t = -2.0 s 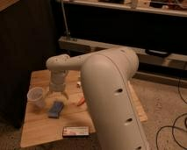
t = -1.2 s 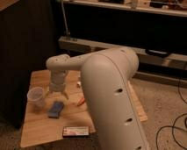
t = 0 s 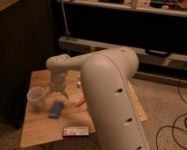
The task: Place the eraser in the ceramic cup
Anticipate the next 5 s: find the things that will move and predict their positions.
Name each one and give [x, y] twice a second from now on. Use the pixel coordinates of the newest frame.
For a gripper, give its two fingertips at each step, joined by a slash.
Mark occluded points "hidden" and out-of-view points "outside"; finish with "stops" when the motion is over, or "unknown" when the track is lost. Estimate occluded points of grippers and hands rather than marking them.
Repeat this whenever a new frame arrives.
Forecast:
robot's right gripper: [45, 98]/[65, 98] [45, 100]/[66, 98] [44, 114]/[64, 102] [43, 116]/[64, 103] [49, 122]/[65, 105] [50, 125]/[64, 106] [52, 130]/[64, 110] [55, 135]/[65, 114] [57, 139]/[67, 118] [60, 141]/[69, 119] [60, 143]/[68, 121]

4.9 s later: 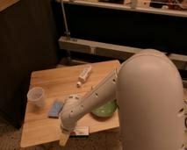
whiteboard eraser: [76, 132] [76, 132] [76, 132] [76, 131] [72, 119] [63, 97] [53, 81] [42, 76] [35, 78] [30, 83] [28, 88]
robot's right gripper: [60, 143]/[68, 121] [60, 144]/[68, 122] [61, 137]/[64, 127] [62, 132]/[63, 131] [59, 115]/[60, 114] [55, 87]/[55, 86] [41, 69]/[41, 68] [27, 64]/[28, 63] [22, 67]/[22, 66] [13, 72]/[14, 71] [12, 79]/[12, 77]

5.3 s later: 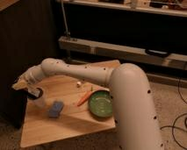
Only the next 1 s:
whiteboard eraser: [30, 91] [32, 93] [34, 93]
robot's right gripper: [15, 82]/[15, 81] [18, 89]/[21, 82] [19, 95]/[27, 78]

